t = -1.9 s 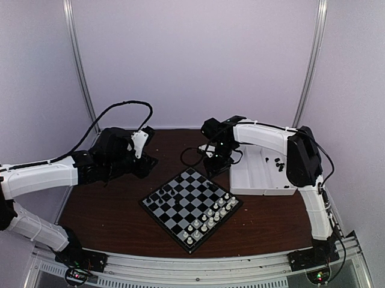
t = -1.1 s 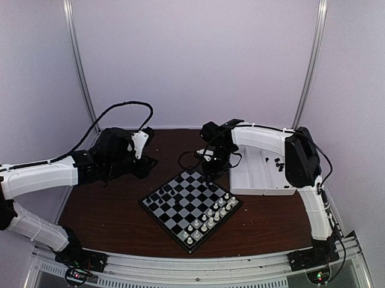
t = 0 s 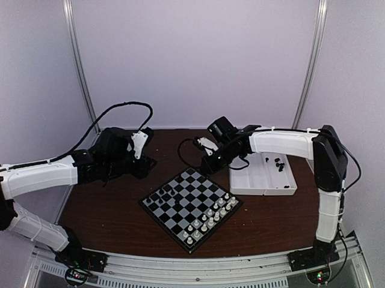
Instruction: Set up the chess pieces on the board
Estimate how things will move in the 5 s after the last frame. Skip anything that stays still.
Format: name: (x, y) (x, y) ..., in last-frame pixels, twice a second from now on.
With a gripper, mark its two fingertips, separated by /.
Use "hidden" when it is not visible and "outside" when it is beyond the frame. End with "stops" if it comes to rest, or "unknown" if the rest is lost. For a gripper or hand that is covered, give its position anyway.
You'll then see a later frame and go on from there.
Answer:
right gripper: (199, 170)/(204, 175) (190, 170)/(195, 176) (183, 179)/(188, 185) (182, 187)/(187, 194) (182, 190)/(186, 197) (182, 190)/(186, 197) (187, 188)/(192, 194) (192, 187)/(197, 192) (188, 194)/(195, 199) (185, 195)/(192, 200) (184, 196)/(191, 200)

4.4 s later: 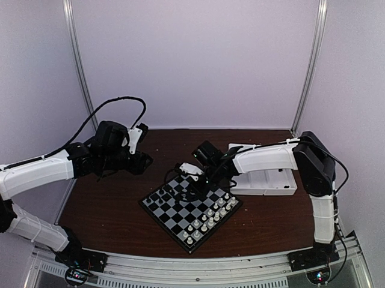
tall black chess piece: (213, 187) (213, 187) (213, 187) (213, 187) (213, 187) (212, 188) (213, 188) (215, 188) (218, 188) (222, 187) (225, 185)
right gripper: (185, 195)/(192, 200) (184, 196)/(191, 200) (186, 194)/(194, 198) (195, 187)/(202, 191) (203, 183)/(209, 186) (206, 184)/(214, 187) (207, 186)/(215, 188) (209, 187)/(216, 188) (211, 188)/(218, 188) (215, 185)/(223, 186) (219, 182)/(226, 184)

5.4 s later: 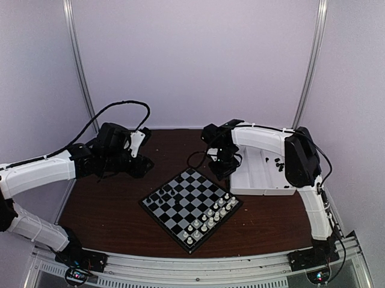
tall black chess piece: (227, 184) (228, 186) (228, 186) (222, 171) (215, 152) (206, 147) (198, 144) (196, 141) (195, 140) (193, 140) (188, 142)
left gripper: (154, 163)/(149, 169) (154, 163)/(149, 169) (154, 163)/(149, 169) (163, 162)/(157, 168) (173, 160)/(167, 166) (190, 155)/(185, 161) (202, 150)/(197, 155) (199, 147)/(194, 153) (196, 146)/(192, 151) (193, 139)/(192, 144) (188, 141)/(187, 144)
right gripper: (221, 180)/(228, 182) (226, 183)/(230, 183) (226, 184)/(229, 184) (221, 168)/(224, 170) (214, 149)/(217, 152) (205, 144)/(207, 148) (198, 141)/(199, 145) (195, 139)/(197, 142) (195, 138)/(196, 141) (194, 137)/(195, 141) (197, 137)/(201, 145)

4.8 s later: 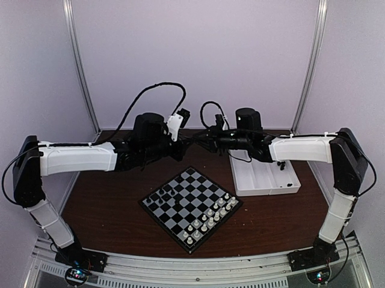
tall black chess piece: (193, 140) (182, 145) (166, 148) (168, 156) (170, 165) (172, 173) (173, 177) (174, 179) stops
left gripper: (192, 140)/(192, 143) (184, 143)/(182, 146) (167, 147)/(166, 150) (169, 155)/(167, 157) (172, 164)/(169, 166) (173, 172)/(170, 173) (175, 176)/(172, 176) (176, 177)/(172, 178) (176, 178)/(171, 178) (176, 179)/(170, 179) (173, 179)/(167, 181)
right gripper: (194, 137)/(195, 142) (200, 136)/(209, 149) (230, 142)/(241, 152) (241, 152)/(249, 165) (245, 156)/(253, 171) stops

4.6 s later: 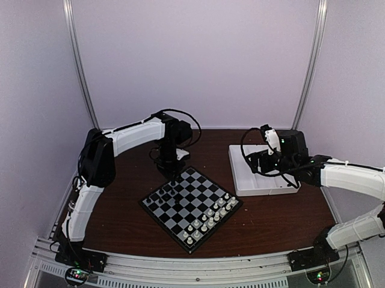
short black chess piece: (177, 201) (177, 201) (177, 201) (177, 201) (177, 201) (177, 201) (177, 201) (177, 201) (177, 201) (178, 193) (182, 184)
left gripper: (176, 179)/(170, 179) (171, 179)/(166, 182) (167, 179)/(161, 185) (166, 178)/(158, 184) (176, 191)/(170, 194) (181, 198)/(175, 200) (181, 200)/(174, 200) (179, 200)/(175, 200) (179, 200)/(175, 200) (181, 192)/(177, 193) (185, 182)/(181, 183)

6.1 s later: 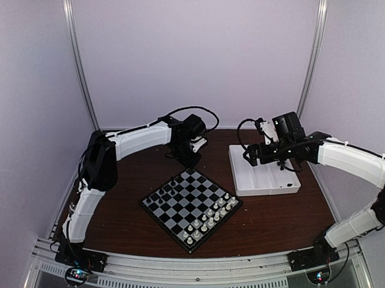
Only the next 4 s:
left gripper: (193, 167)/(189, 167) (193, 168)/(189, 169) (193, 170)/(188, 171) (193, 170)/(188, 171) (194, 169)/(188, 170) (194, 165)/(188, 166) (185, 150)/(178, 159) (181, 148)/(173, 158) (180, 148)/(171, 159)
right gripper: (244, 155)/(253, 166) (243, 154)/(253, 165) (244, 154)/(253, 165) (244, 154)/(253, 165) (245, 154)/(254, 165) (251, 155)/(258, 164) (276, 161)/(283, 164) (276, 164)/(286, 166) (278, 165)/(284, 168)

